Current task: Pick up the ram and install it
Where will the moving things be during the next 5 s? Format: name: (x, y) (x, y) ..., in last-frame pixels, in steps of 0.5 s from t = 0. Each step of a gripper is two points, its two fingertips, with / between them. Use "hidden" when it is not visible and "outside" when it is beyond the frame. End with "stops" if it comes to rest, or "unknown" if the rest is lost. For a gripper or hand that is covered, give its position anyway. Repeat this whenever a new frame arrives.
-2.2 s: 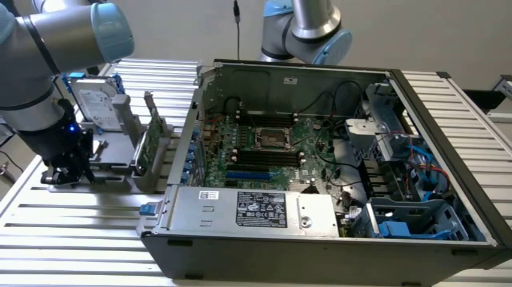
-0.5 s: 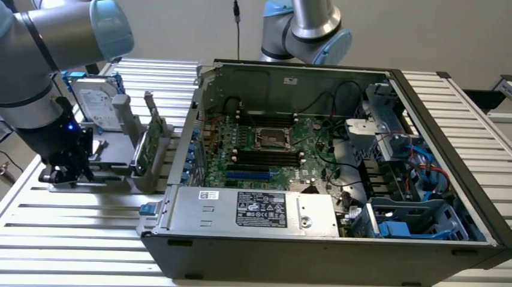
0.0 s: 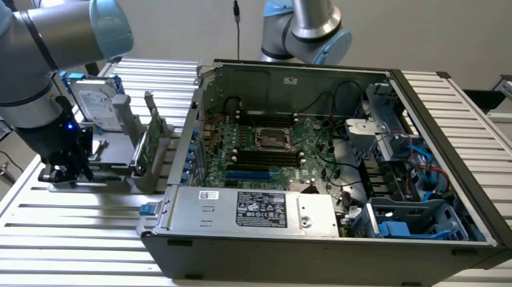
green RAM stick: (89, 177) (88, 176) (86, 174) (84, 171) (83, 167) (83, 161) (83, 155) (86, 146) (90, 138) (97, 131) (103, 126)
gripper: (87, 179)/(86, 181) (86, 178)/(85, 179) (84, 175)/(83, 177) (82, 173)/(81, 174) (79, 168)/(78, 169) (79, 162)/(78, 163) (81, 155)/(80, 156) (85, 146)/(84, 147) (90, 137)/(89, 139) (96, 130)/(95, 132) (103, 126)/(102, 127)

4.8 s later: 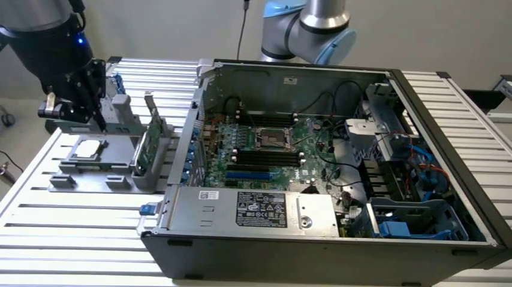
green RAM stick: (101, 128) (107, 123) (113, 119) (119, 114) (127, 110) (138, 107) (148, 104) (162, 103) (177, 103) (192, 103) (208, 103)
gripper: (100, 128)/(99, 129) (107, 123)/(106, 124) (114, 118)/(113, 119) (121, 113)/(121, 114) (130, 108)/(129, 109) (139, 104)/(138, 105) (150, 102)/(149, 103) (163, 101)/(163, 102) (178, 101)/(178, 102) (193, 101)/(193, 102) (209, 102)/(208, 103)

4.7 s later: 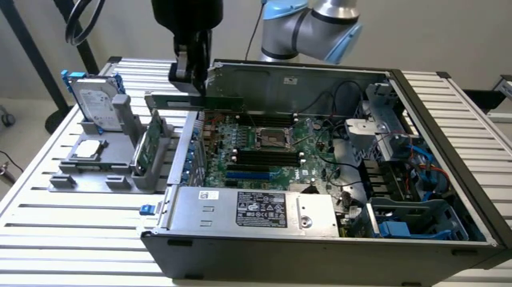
green RAM stick: (198, 103) (214, 103) (229, 104) (241, 102) (247, 98) (253, 93) (258, 89) (262, 87) (266, 92) (268, 96) (270, 101)
gripper: (200, 101)/(199, 103) (215, 102)/(214, 103) (230, 102)/(230, 104) (242, 101)/(241, 103) (248, 97)/(248, 99) (254, 93)/(253, 94) (259, 88)/(259, 90) (263, 87)/(263, 88) (267, 91)/(267, 92) (268, 96)/(268, 97) (270, 101)/(270, 102)

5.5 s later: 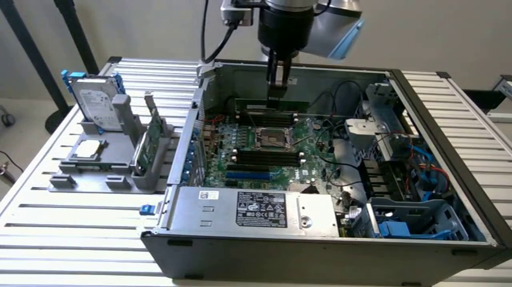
green RAM stick: (272, 105) (273, 110) (273, 115) (274, 120) (275, 122) (275, 123) (275, 124) (275, 124) (275, 127) (275, 130) (274, 133)
gripper: (272, 106)/(272, 107) (273, 111)/(273, 112) (273, 117)/(273, 118) (274, 122)/(274, 123) (276, 124)/(275, 126) (276, 124)/(275, 126) (276, 124)/(275, 126) (276, 124)/(275, 126) (275, 127)/(275, 128) (274, 130)/(274, 132) (274, 134)/(274, 135)

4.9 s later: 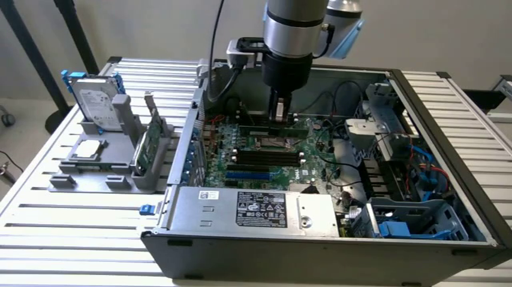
green RAM stick: (274, 132) (273, 136) (273, 140) (272, 143) (272, 147) (271, 149) stops
gripper: (274, 133)/(274, 134) (273, 137)/(273, 138) (273, 140)/(273, 141) (273, 143)/(273, 145) (272, 146)/(272, 148) (272, 150)/(272, 151) (271, 152)/(271, 153) stops

